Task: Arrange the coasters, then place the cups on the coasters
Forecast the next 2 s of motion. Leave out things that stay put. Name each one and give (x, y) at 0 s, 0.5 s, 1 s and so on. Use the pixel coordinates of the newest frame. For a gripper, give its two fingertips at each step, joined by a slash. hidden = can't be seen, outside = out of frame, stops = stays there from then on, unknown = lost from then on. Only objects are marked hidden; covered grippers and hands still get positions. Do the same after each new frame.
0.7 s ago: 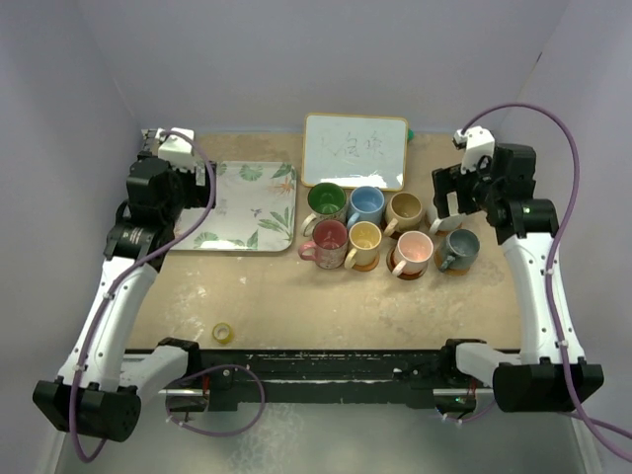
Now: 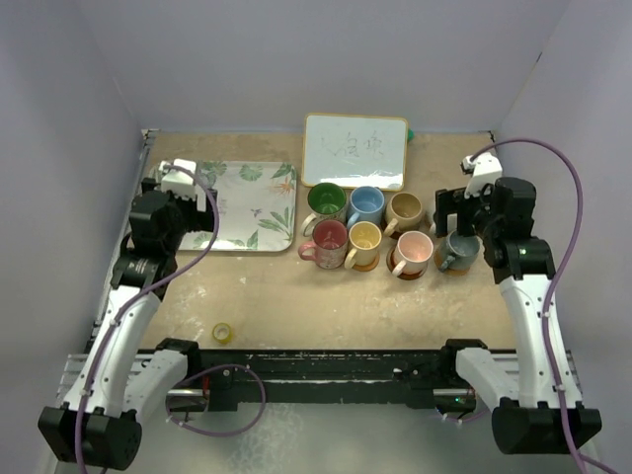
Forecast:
robot's left gripper: (171, 195)/(212, 202) (156, 192)/(200, 198) (149, 195)/(194, 199) stops
robot's right gripper: (436, 215)/(475, 206) (446, 221)/(488, 211) stops

